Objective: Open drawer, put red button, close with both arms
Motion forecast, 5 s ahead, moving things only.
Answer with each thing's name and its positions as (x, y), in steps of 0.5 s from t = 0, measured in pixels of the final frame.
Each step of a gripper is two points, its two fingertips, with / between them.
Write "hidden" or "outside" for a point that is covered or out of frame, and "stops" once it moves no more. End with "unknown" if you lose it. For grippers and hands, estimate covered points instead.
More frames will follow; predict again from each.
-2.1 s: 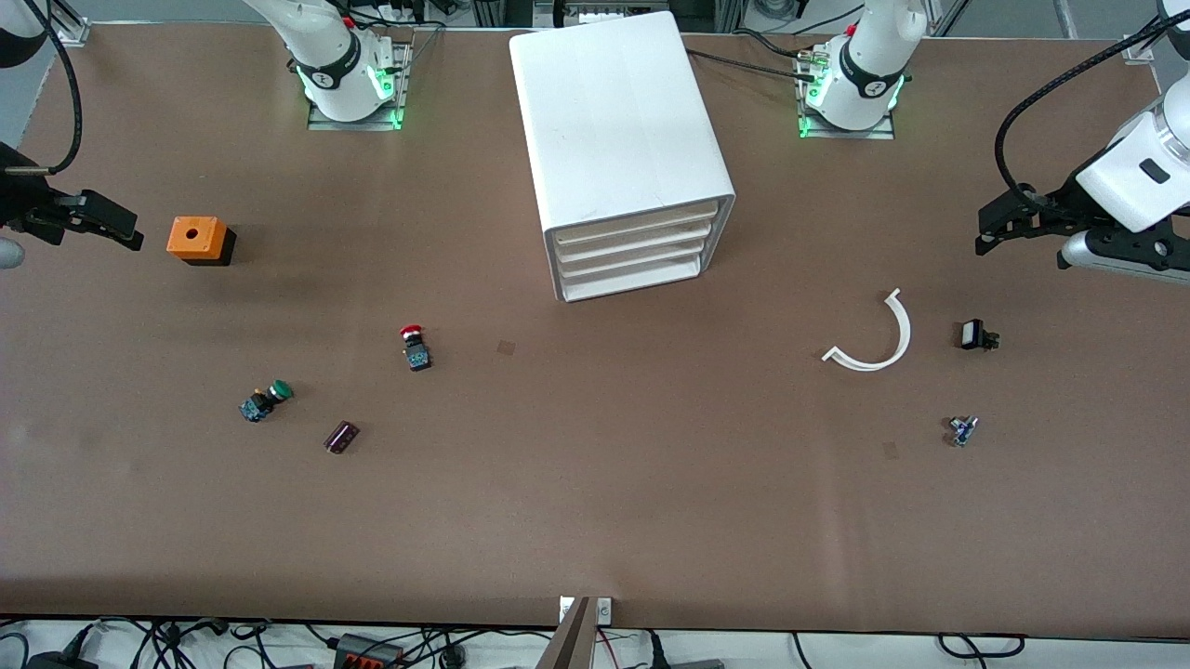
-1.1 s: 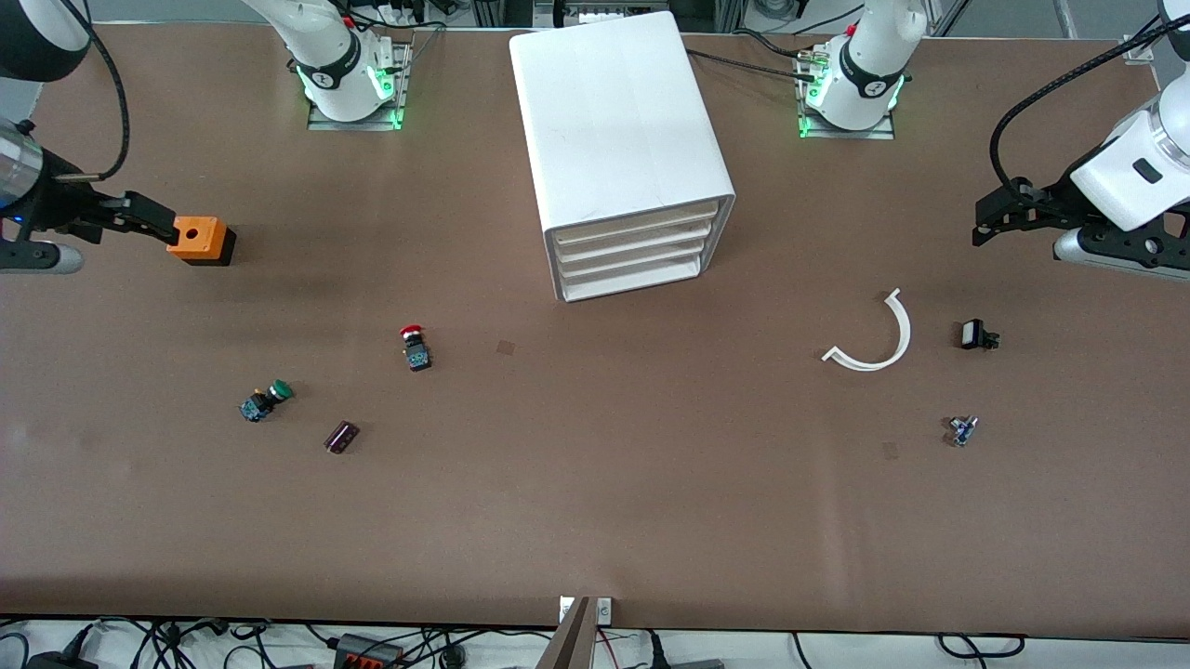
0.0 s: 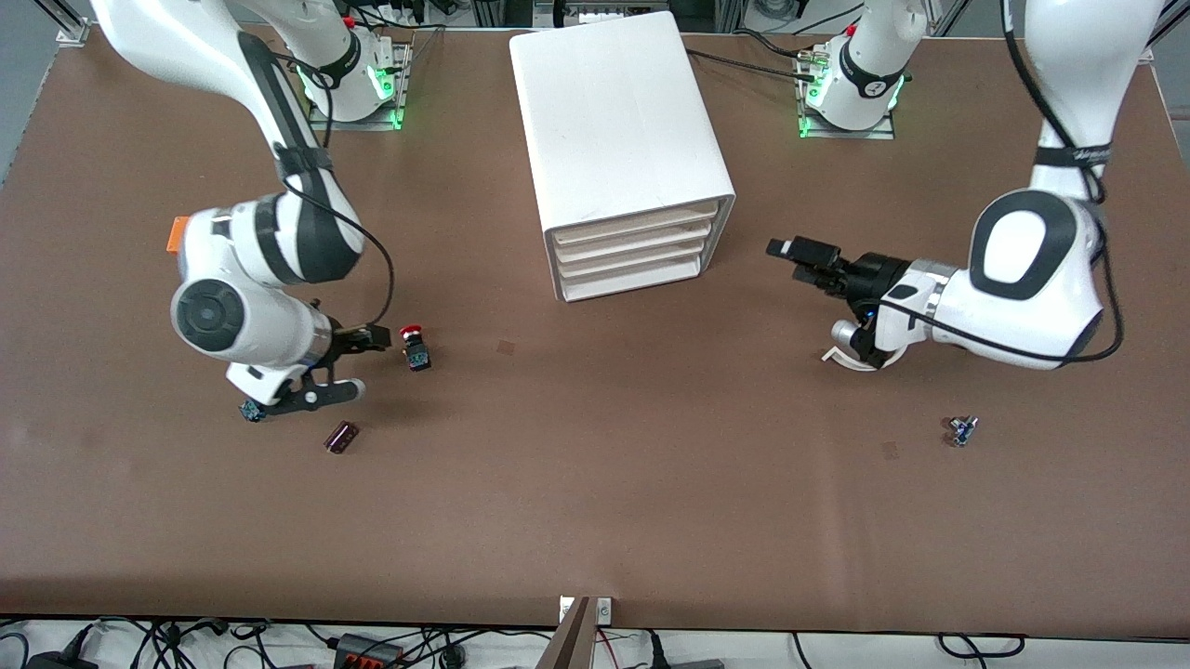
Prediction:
red push button: (415, 347) (415, 347) (415, 347) (416, 357) (419, 379) (452, 391) (525, 372) (594, 335) (647, 302) hidden hidden
white cabinet drawer: (636, 225) (636, 225) (636, 225) (636, 225) (636, 225) (647, 253) (657, 278) stops
robot's left gripper: (770, 244)/(794, 269) (716, 262)/(723, 291) (683, 243)/(688, 273) (664, 238)/(666, 254) (655, 235)/(656, 242) (675, 272)/(675, 278) (694, 318)/(695, 327) (739, 295)/(739, 330) (812, 292)/(831, 322) (846, 282)/(898, 308) (867, 334)/(928, 359)
robot's right gripper: (320, 355)/(375, 345) (377, 364)/(425, 353) (393, 356)/(439, 345) (404, 353)/(425, 348) (400, 397)/(425, 390) (424, 410)/(451, 399) (515, 376)/(540, 361) (576, 344)/(599, 328) (633, 305)/(656, 291) (645, 291)/(668, 280) (635, 293)/(657, 282)

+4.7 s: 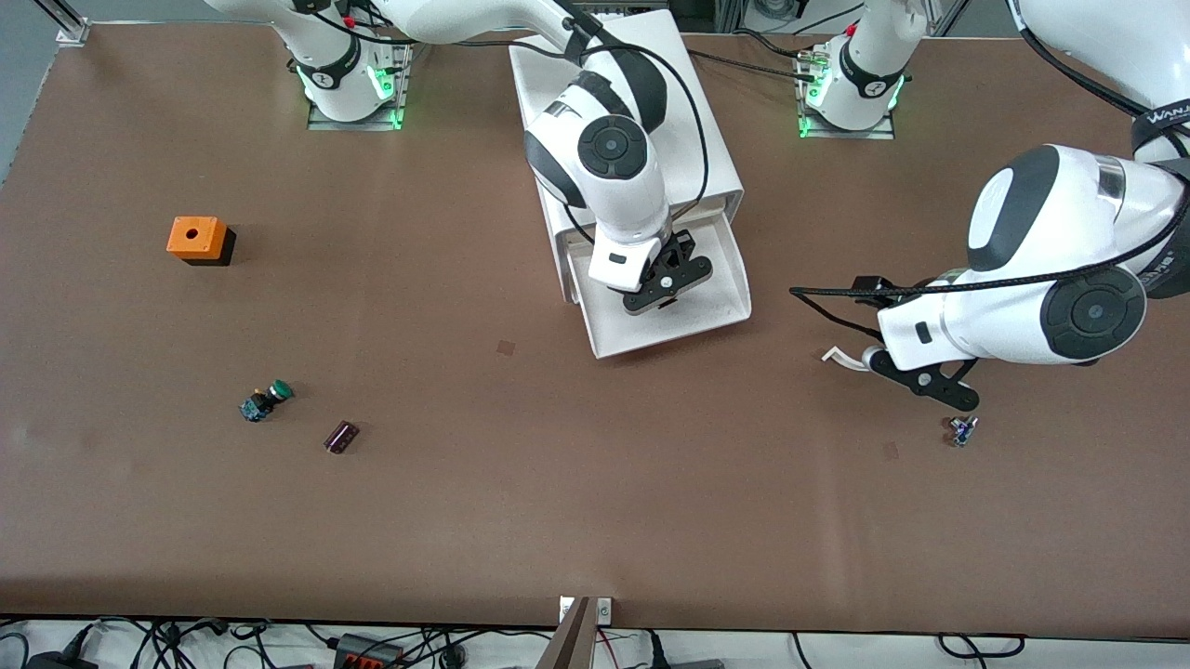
red push button: hidden hidden hidden (651, 290) (651, 290) (651, 290) (646, 276) (636, 247) hidden hidden hidden
white cabinet drawer: (658, 282) (658, 282) (658, 282) (658, 282) (658, 282) (658, 282) (654, 272) (646, 246) (642, 225) stops
robot's left gripper: (860, 297)/(920, 324) (868, 340)/(929, 365) (868, 341)/(929, 366) (846, 363)/(911, 376) (733, 394)/(790, 391) (675, 392)/(726, 385) (649, 343)/(698, 334) (632, 298)/(681, 289) (624, 268)/(673, 258) stops
robot's right gripper: (643, 291)/(665, 280) (635, 294)/(657, 283) (613, 303)/(664, 281) (449, 368)/(515, 357) (260, 395)/(329, 389) (184, 375)/(252, 373) (69, 339)/(139, 347) (27, 279)/(101, 287) (57, 269)/(130, 274) (72, 254)/(144, 258) (71, 251)/(143, 254)

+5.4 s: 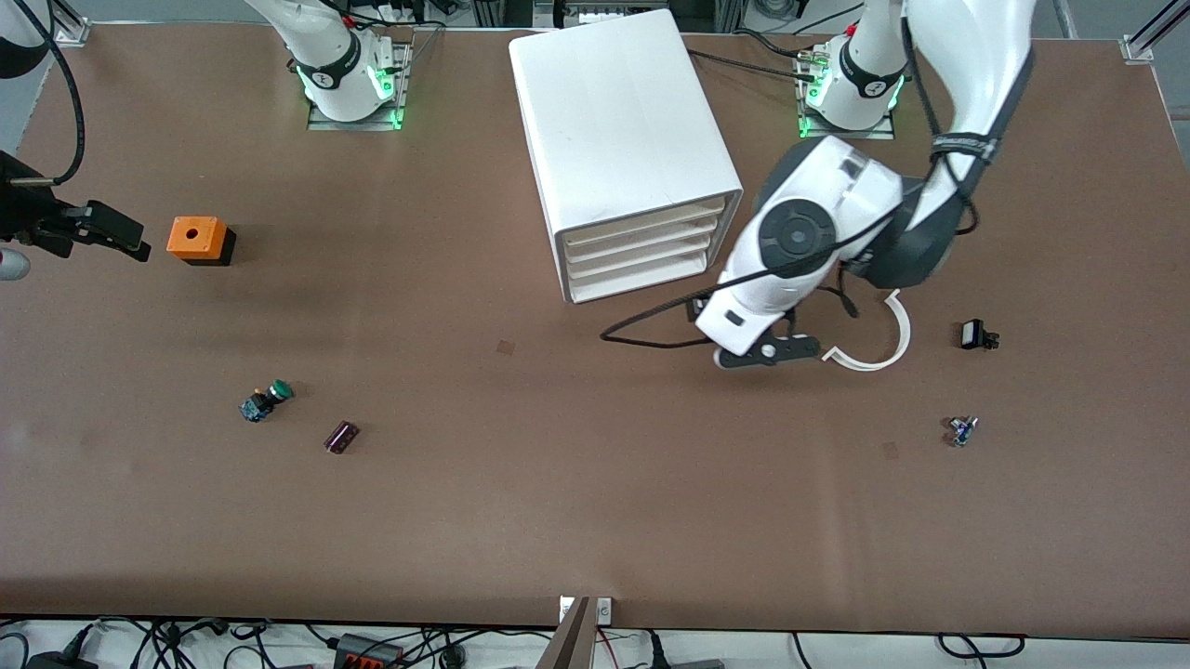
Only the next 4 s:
robot's left gripper: (704, 314)/(761, 306) (807, 304)/(874, 307) (900, 255)/(972, 267) (970, 239)/(1043, 248) (977, 240)/(1052, 248) (981, 259)/(1056, 268) stops

